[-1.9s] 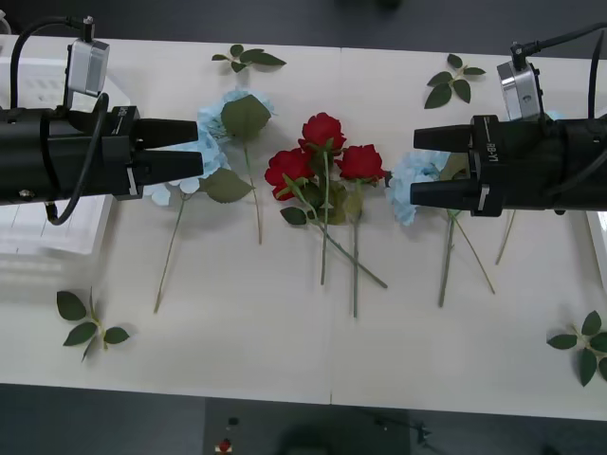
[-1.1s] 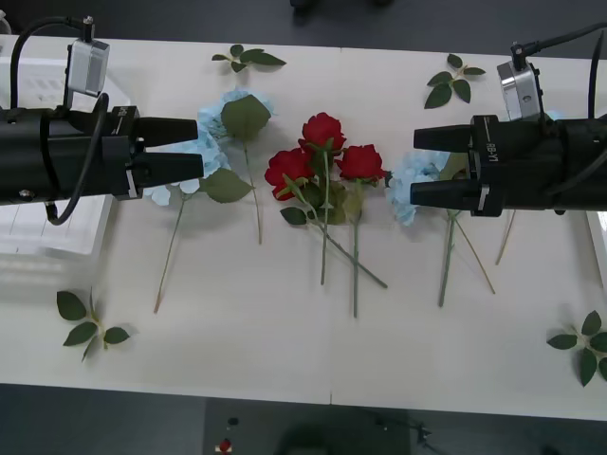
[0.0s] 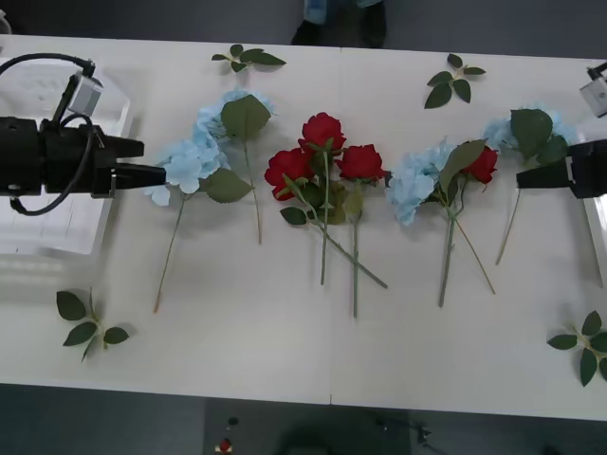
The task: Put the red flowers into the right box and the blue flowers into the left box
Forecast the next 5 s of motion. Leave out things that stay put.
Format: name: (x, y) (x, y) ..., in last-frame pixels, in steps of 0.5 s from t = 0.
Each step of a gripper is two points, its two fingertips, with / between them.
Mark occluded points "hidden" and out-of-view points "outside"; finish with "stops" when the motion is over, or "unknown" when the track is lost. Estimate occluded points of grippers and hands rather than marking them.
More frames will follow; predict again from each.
blue hydrangea: (190, 188) (190, 188) (191, 188) (193, 190) (168, 173) (99, 107) (11, 33) (11, 125) (38, 159) stops
blue hydrangea: (529, 154) (529, 154) (529, 154) (529, 153) (528, 153) (526, 149) (548, 121) (574, 81) (477, 78) (355, 86) (273, 75)
robot's left gripper: (163, 174)/(144, 150) (156, 205)/(126, 188) (186, 221)/(151, 203) (201, 218)/(170, 200) (179, 212)/(179, 212) (101, 140)/(101, 140) outside outside (37, 128)/outside (174, 207)/(163, 173) (249, 286)/(249, 246)
robot's right gripper: (521, 179)/(550, 172) (576, 181)/outside (531, 183)/(567, 204) (509, 166)/(548, 182) (504, 167)/(532, 177) (518, 172)/(518, 172) (542, 146)/(543, 146) (586, 114)/(586, 115) (485, 110)/(485, 110) (365, 119)/(365, 119) (286, 103)/(287, 103)

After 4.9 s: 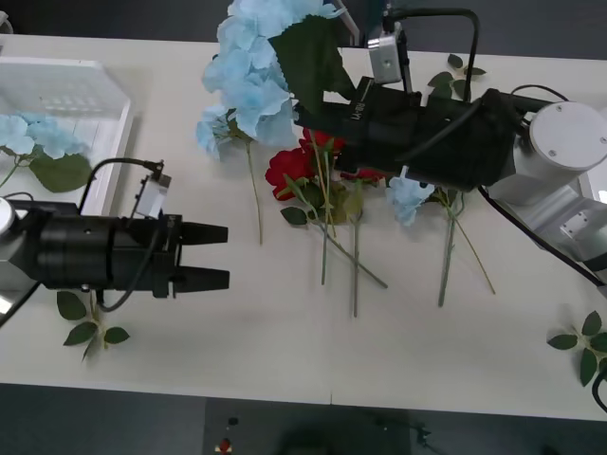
blue hydrangea: (277, 76) (258, 72) (254, 78) (254, 78) (254, 77) (247, 71) (237, 62) hidden hidden hidden hidden
robot's left gripper: (230, 277)/(229, 238) (311, 260)/(304, 225) (306, 221)/(288, 197) (313, 190)/(292, 170) (340, 187)/(328, 177) (342, 191)/(341, 191) (282, 152)/(282, 152) (126, 105)/(126, 105) outside outside (36, 163)/(11, 153)
robot's right gripper: (294, 108)/(294, 107) (276, 100)/(276, 100) (274, 106)/(274, 106) (274, 106)/(274, 105) (274, 106)/(274, 105) (272, 108)/(276, 103) (279, 117)/(305, 81) (412, 111)/(434, 121) (491, 155)/(527, 178) (486, 185)/(528, 208) (443, 186)/(480, 209)

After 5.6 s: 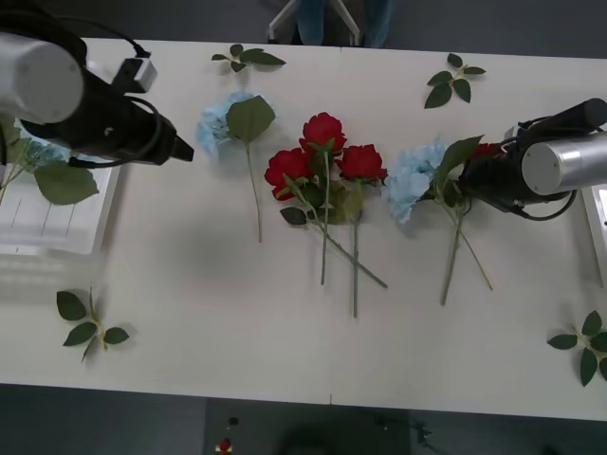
blue hydrangea: (237, 139) (237, 139) (237, 139) (237, 139) (244, 141) (234, 152) (209, 175) (205, 183) (204, 184) (203, 184) (185, 128)
red rose: (467, 195) (491, 183) (577, 137) hidden hidden hidden hidden hidden hidden hidden hidden
robot's left gripper: (188, 154)/(138, 149) (260, 170)/(209, 162) (266, 189)/(219, 184) (269, 204)/(233, 198) (258, 208)/(246, 206) (234, 213)/(234, 213) (190, 255)/(185, 253) (207, 246)/(160, 232) (229, 211)/(184, 199) (213, 213)/(196, 209) (206, 180)/(205, 180)
robot's right gripper: (467, 188)/(475, 193) (481, 176)/(481, 176) outside outside outside outside (520, 181)/(568, 185) (448, 214)/(490, 204) (427, 209)/(468, 194) (423, 210)/(445, 201) (433, 204)/(434, 204)

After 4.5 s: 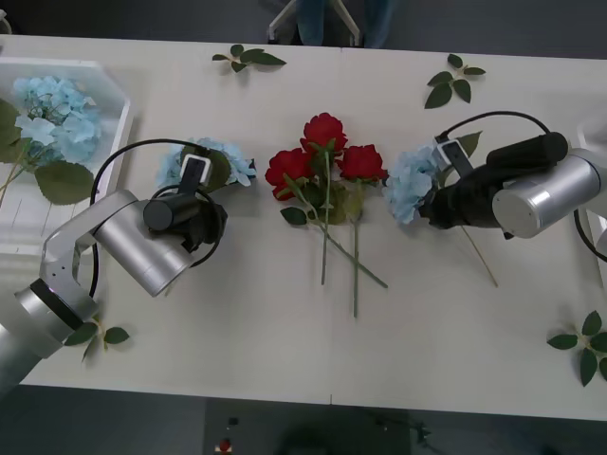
blue hydrangea: (203, 184) (185, 128) (78, 48) hidden (9, 125) stops
blue hydrangea: (432, 188) (430, 188) (467, 142) (488, 104) (423, 100) (377, 71) (343, 84) (309, 97) (302, 100) stops
robot's left gripper: (213, 213)/(196, 209) (206, 180)/(205, 180) (61, 80)/(60, 80) outside outside (166, 186)/(140, 168) (269, 235)/(257, 193) (326, 270)/(315, 238) (348, 239)/(335, 214) (359, 195)/(344, 174) (350, 178)/(350, 177)
robot's right gripper: (423, 210)/(445, 201) (433, 204)/(434, 204) (450, 168)/(451, 168) (484, 133)/(484, 132) (416, 128)/(416, 128) (371, 100)/(371, 100) (320, 126)/(320, 126) (307, 125)/(307, 125) stops

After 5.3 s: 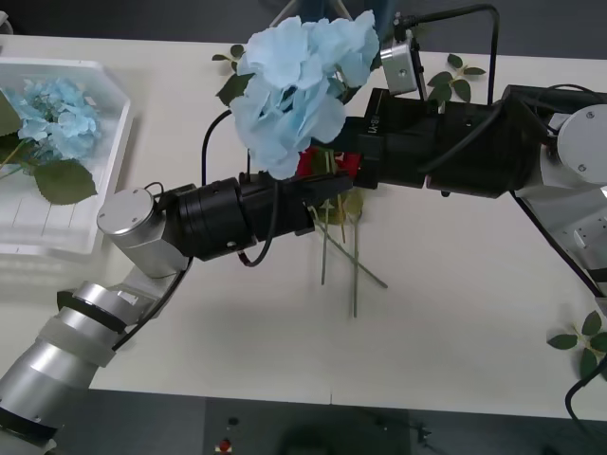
blue hydrangea: (302, 102) (217, 85) (132, 67) (58, 49) (11, 33) hidden (29, 114) (44, 119) (58, 137) (65, 145) (66, 147)
red rose: (355, 199) (355, 199) (355, 199) (355, 199) (355, 199) (355, 199) (355, 199) (359, 199) (368, 194) (472, 154) hidden
robot's left gripper: (350, 177)/(349, 177) (334, 177)/(334, 177) (199, 137)/(199, 137) (49, 135)/(49, 135) outside outside (34, 139)/(17, 132) (202, 141)/(177, 131) (270, 178)/(239, 178) (294, 175)/(258, 191) (309, 178)/(274, 212)
robot's right gripper: (306, 128)/(307, 125) (296, 149)/(316, 106) (296, 153)/(318, 107) (337, 179)/(369, 160) (362, 180)/(407, 190) (344, 182)/(388, 193) (348, 192)/(392, 198) (362, 189)/(375, 191) (367, 188)/(367, 188) (462, 138)/(463, 138) outside

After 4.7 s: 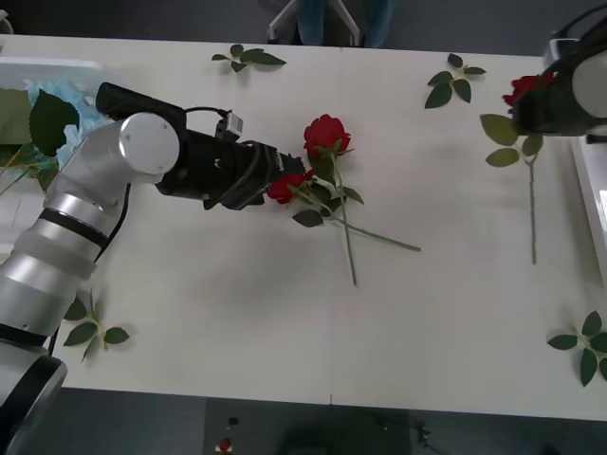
red rose: (317, 201) (317, 201) (317, 201) (317, 201) (308, 206) (265, 197) (222, 188) (230, 147) (262, 138) (272, 135) (293, 128)
robot's left gripper: (302, 170)/(267, 197) (314, 180)/(278, 213) (306, 164)/(265, 191) (310, 195)/(272, 218) (290, 206)/(282, 211) (284, 203)/(284, 203) (226, 187)/(225, 188) (224, 134)/(223, 134) (292, 112)/(291, 111) (275, 135)/(275, 134) (293, 116)/(293, 116)
robot's right gripper: (532, 125)/(533, 125) outside outside outside outside (506, 133)/(556, 132) (435, 139)/(480, 131) (409, 136)/(453, 129) (414, 151)/(456, 138) (401, 168)/(436, 146) (456, 214)/(463, 170)

